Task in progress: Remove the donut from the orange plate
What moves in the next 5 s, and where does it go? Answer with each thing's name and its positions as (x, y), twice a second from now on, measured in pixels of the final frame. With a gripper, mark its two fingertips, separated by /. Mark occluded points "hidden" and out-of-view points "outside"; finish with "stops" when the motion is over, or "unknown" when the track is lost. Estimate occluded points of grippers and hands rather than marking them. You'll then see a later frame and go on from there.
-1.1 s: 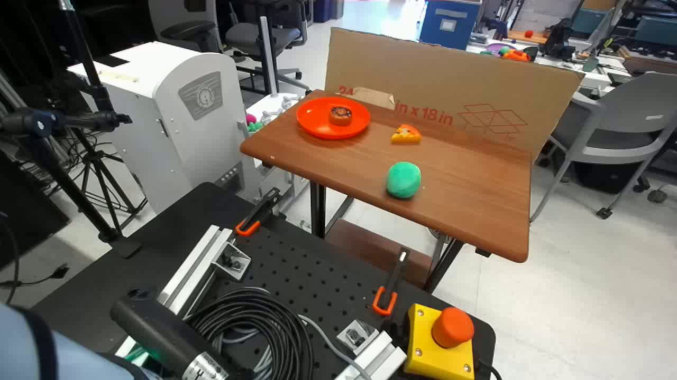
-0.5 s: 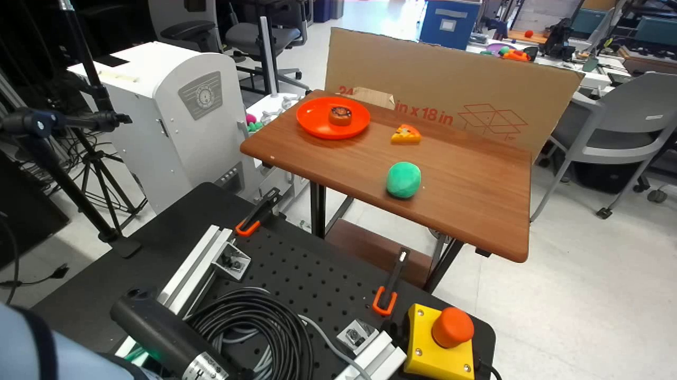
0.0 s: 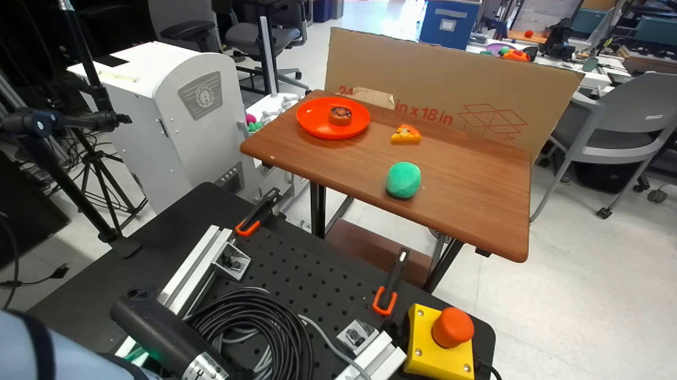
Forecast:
chocolate-frosted toy donut: (341, 115) (341, 115) (341, 115) (341, 115) (341, 115) (341, 115) (338, 111) (347, 83) (429, 79) (477, 106) (472, 137)
gripper: (222, 11)/outside (311, 19)/outside (357, 57)/(328, 46) (365, 90)/(340, 80) (359, 109)/(336, 100) (353, 118)/(331, 111) (348, 116)/(333, 111) (356, 86)/(339, 80) (440, 84)/(423, 74) (490, 116)/(475, 102) (479, 149)/(469, 136)

